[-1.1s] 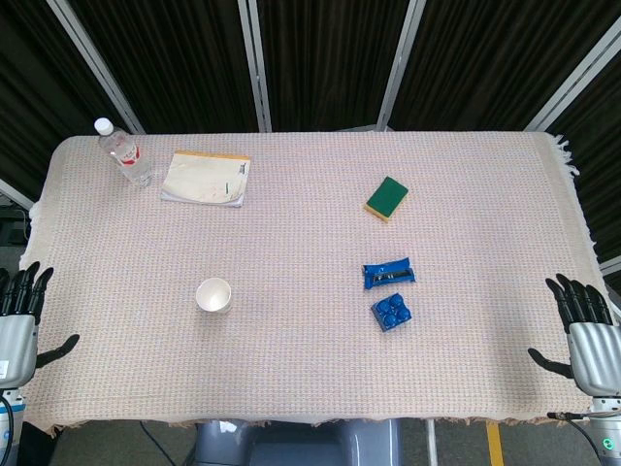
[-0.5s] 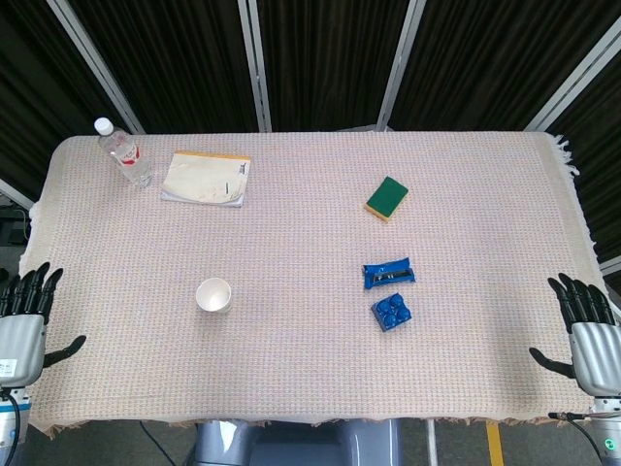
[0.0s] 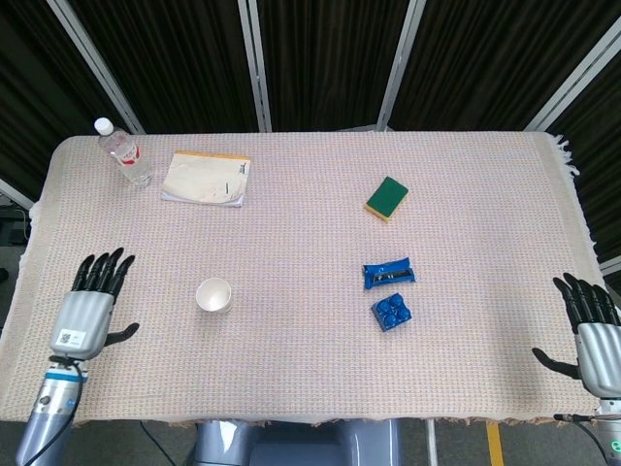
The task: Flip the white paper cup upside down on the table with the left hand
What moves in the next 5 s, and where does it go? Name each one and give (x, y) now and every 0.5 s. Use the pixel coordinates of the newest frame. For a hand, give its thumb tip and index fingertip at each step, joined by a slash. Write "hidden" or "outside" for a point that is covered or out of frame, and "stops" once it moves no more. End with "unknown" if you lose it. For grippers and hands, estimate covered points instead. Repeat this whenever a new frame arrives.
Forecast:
white paper cup: (213, 296) (213, 296) (213, 296) (223, 297) (238, 299) (214, 299) (214, 298) (220, 295) (233, 294) (251, 299) (242, 308)
left robot hand: (137, 325)/(133, 256) (191, 319)/(201, 263) (213, 318)/(223, 266) (225, 316)/(232, 274) (239, 314)/(241, 282) (213, 316)/(216, 274) (212, 314)/(216, 268) (222, 308)/(225, 273) (237, 308)/(237, 278) (257, 314)/(256, 284) (248, 323)/(246, 290)

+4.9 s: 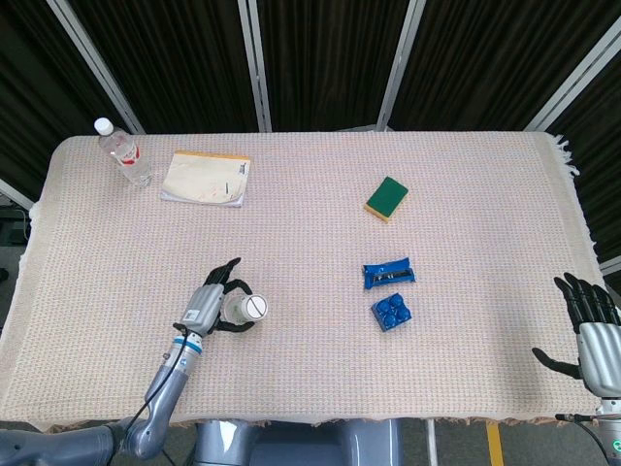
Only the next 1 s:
white paper cup: (245, 309) (228, 304) (228, 304)
left robot hand: (253, 323)/(251, 293) (227, 322)/(225, 275) (210, 316)/(201, 254)

